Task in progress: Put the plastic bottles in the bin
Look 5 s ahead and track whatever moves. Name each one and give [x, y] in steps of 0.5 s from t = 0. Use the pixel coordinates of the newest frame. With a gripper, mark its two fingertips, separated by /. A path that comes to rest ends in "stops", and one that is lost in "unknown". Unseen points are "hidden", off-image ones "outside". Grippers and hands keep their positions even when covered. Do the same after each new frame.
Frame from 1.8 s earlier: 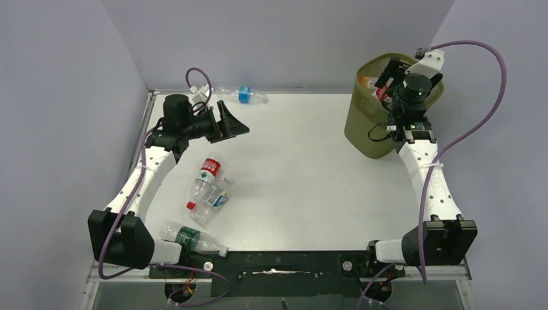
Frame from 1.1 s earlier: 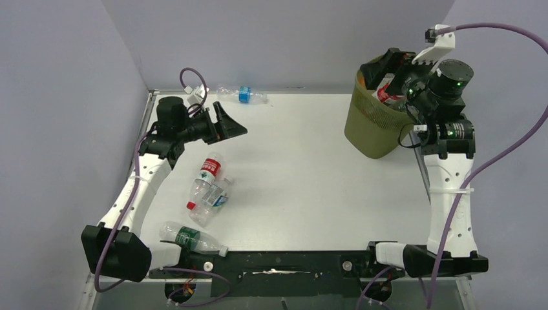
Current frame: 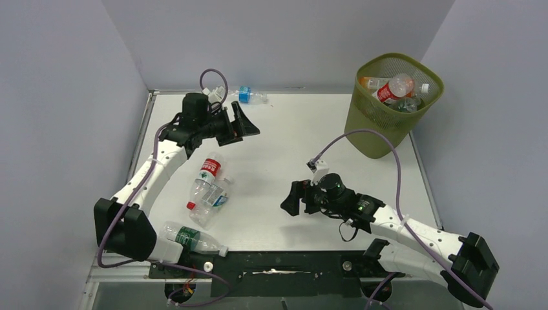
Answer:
clear bottle with bright blue label: [242, 95] [242, 95] [242, 95] [242, 95] [242, 95] [242, 95] [243, 97] [243, 102] [244, 107] [253, 115] [263, 129]
robot's left gripper: [243, 138]/[259, 131] [248, 115]/[265, 105] [239, 95]/[251, 81] [236, 103]/[245, 86] [236, 105]/[243, 87] [234, 104]/[239, 86] [235, 102]/[237, 84] [235, 99]/[235, 91] [232, 106]/[233, 99] [247, 112]/[251, 105] [255, 126]/[260, 122]
robot's right gripper: [281, 205]/[302, 199] [286, 202]/[307, 197] [285, 202]/[306, 197] [283, 199]/[304, 195] [288, 197]/[309, 194] [291, 197]/[311, 194] [292, 196]/[312, 194] [292, 196]/[312, 194] [293, 196]/[313, 193] [296, 195]/[316, 193] [298, 198]/[318, 198]

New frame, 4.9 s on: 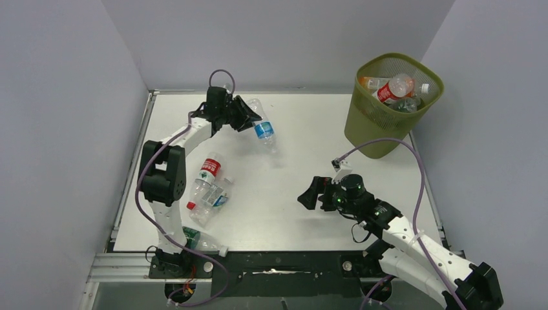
clear bottle with bright blue label: [263, 127] [263, 141] [269, 151] [280, 160] [290, 169] [295, 174] [297, 177] [298, 185] [300, 195] stops
robot's left gripper: [256, 123]/[260, 119] [257, 134]/[262, 130] [262, 146]/[266, 143] [276, 153]/[280, 151] [288, 162]/[291, 160] [293, 164]/[296, 163] [296, 167]/[299, 166] [296, 172]/[299, 170] [295, 173]/[302, 169] [292, 168]/[301, 166] [288, 161]/[297, 159]
robot's right gripper: [298, 198]/[318, 197] [296, 195]/[315, 194] [287, 175]/[307, 174] [296, 144]/[314, 148] [294, 142]/[310, 145] [293, 143]/[309, 146] [293, 149]/[304, 152] [294, 156]/[303, 158] [296, 169]/[305, 171] stops

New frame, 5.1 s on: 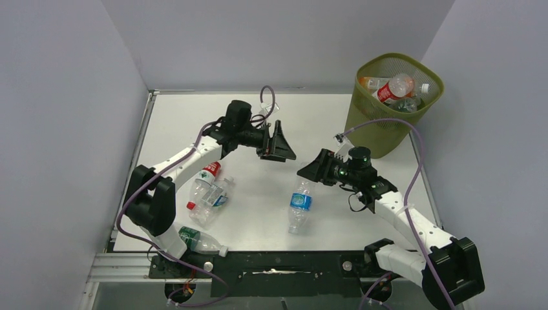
clear bottle with bright blue label: [301, 199] [301, 199] [301, 199] [315, 160] [366, 108] [418, 82] [455, 70] [450, 77] [446, 81] [438, 80] [429, 81]
robot's left gripper: [286, 159]/[296, 156] [276, 151]/[286, 147] [271, 153]/[281, 148] [266, 153]/[275, 147] [262, 154]/[272, 148] [260, 153]/[269, 148] [259, 154]/[267, 150] [256, 157]/[263, 152] stops
robot's right gripper: [299, 172]/[308, 174] [299, 173]/[307, 175] [298, 173]/[307, 175] [307, 136]/[319, 137] [378, 67]/[398, 69] [456, 43]/[479, 54] [502, 39]/[521, 56] [484, 45]/[501, 58] [472, 55]/[489, 67] [477, 44]/[494, 56] [435, 50]/[452, 57]

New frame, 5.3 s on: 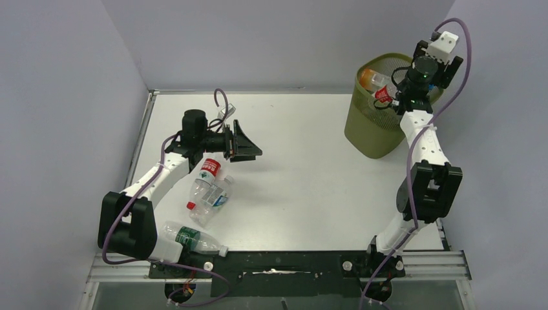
red-capped bottle with red and white label: [205, 180] [205, 180] [205, 180] [205, 180] [205, 180] [205, 180] [205, 180] [205, 180] [205, 180] [210, 182] [218, 184]
robot's left gripper: [256, 157]/[262, 152] [255, 158]/[261, 153] [252, 156]/[260, 152] [236, 155]/[247, 147] [223, 154]/[237, 145] [211, 157]/[229, 145] [205, 165]/[224, 150] [196, 171]/[217, 158] [194, 174]/[215, 163] [203, 177]/[221, 171] [210, 177]/[229, 173]
robot's right gripper: [433, 57]/[454, 66] [415, 65]/[445, 74] [438, 38]/[473, 51] [411, 56]/[446, 64] [352, 134]/[377, 129] [322, 171]/[338, 162] [295, 186]/[312, 178] [294, 187]/[310, 179] [295, 191]/[311, 184] [292, 191]/[309, 186] [288, 194]/[305, 189]

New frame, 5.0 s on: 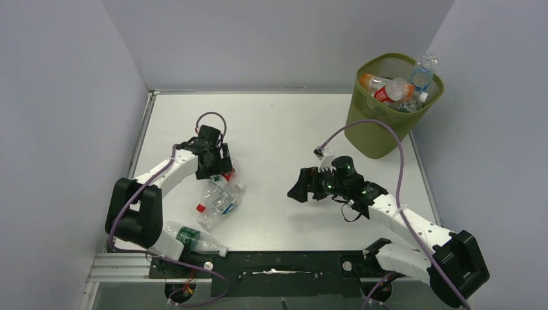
red-capped bottle with red and white label: [218, 184] [223, 181] [226, 170] [239, 166] [242, 163] [244, 163] [244, 163] [243, 159] [243, 156] stops
white-capped bottle with pale label: [220, 207] [232, 210] stops
robot's left gripper: [210, 177]/[229, 173] [217, 174]/[233, 170] [221, 163]/[235, 160] [236, 158]/[249, 156] [230, 154]/[249, 152] [225, 171]/[245, 170] [230, 173]/[243, 173] [229, 167]/[241, 167] [230, 167]/[241, 167] [231, 164]/[242, 164] [231, 162]/[245, 162]

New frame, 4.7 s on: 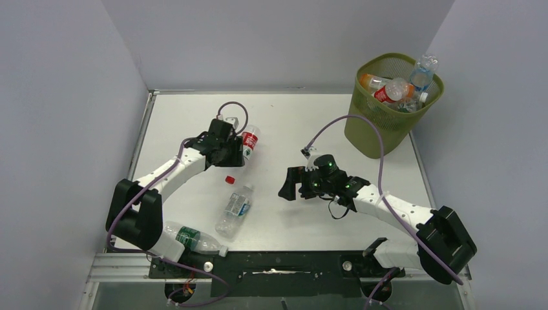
red-capped bottle with red and white label: [245, 152] [246, 153] [248, 152] [252, 148] [259, 146] [265, 152] [268, 157] [270, 161] [281, 164] [299, 164] [309, 169]
robot's left gripper: [232, 163]/[242, 163] [232, 163]/[246, 164] [234, 163]/[246, 163] [238, 161]/[250, 161] [244, 159]/[255, 159] [253, 160]/[262, 161] [256, 172]/[264, 172] [256, 172]/[265, 172] [259, 177]/[269, 177] [255, 164]/[270, 165] [253, 166]/[269, 167]
robot's right gripper: [279, 194]/[298, 190] [279, 195]/[298, 191] [279, 195]/[298, 191] [277, 194]/[297, 190] [273, 165]/[293, 163] [287, 134]/[303, 138] [273, 132]/[288, 136] [267, 149]/[277, 151] [276, 156]/[285, 158] [304, 145]/[315, 147] [309, 164]/[319, 166]

